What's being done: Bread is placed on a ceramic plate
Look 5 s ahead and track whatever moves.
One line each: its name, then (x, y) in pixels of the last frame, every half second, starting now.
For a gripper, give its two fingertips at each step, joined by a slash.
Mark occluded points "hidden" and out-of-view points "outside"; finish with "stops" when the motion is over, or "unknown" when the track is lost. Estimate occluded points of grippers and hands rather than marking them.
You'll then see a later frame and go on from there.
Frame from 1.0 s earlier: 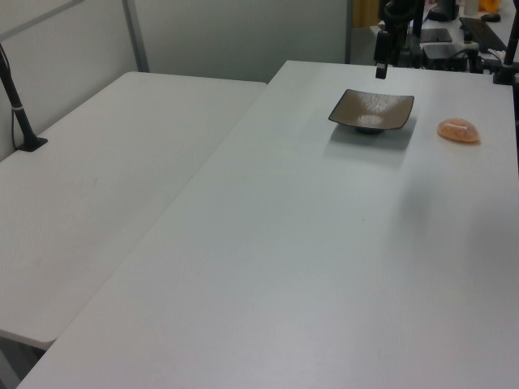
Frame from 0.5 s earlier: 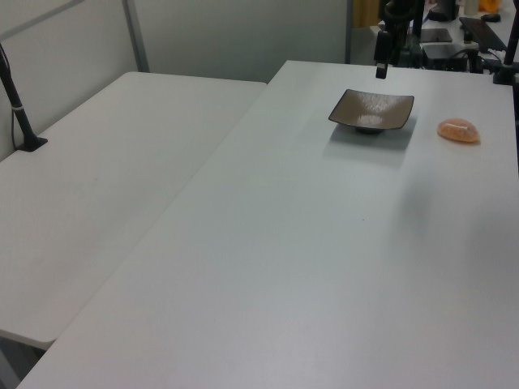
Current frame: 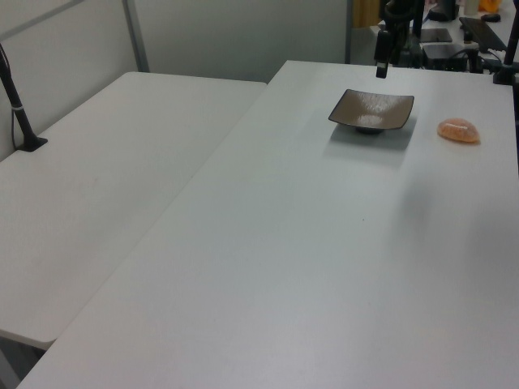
bread roll: (459, 131) (459, 131) (459, 131) (459, 131) (459, 131) (459, 131) (459, 131) (456, 124) (444, 102) (411, 90) (386, 102)
gripper: (393, 65)/(381, 78) (407, 55)/(394, 67) (439, 72)/(429, 88) (454, 98)/(445, 115) (461, 106)/(452, 123) (461, 115)/(452, 132) (461, 125)/(456, 137) (460, 127)/(457, 134) (449, 101)/(445, 108) (413, 84)/(407, 90) (387, 99)/(380, 105)

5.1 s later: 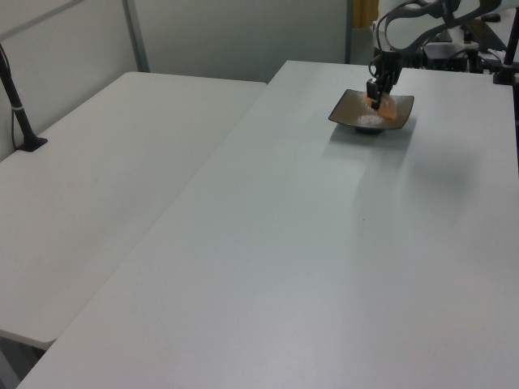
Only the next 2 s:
bread roll: (381, 105) (376, 111) (374, 117) stops
gripper: (384, 101)/(376, 108) (386, 97)/(369, 111) (383, 90)/(366, 104) (393, 51)/(376, 63) (384, 53)/(368, 65)

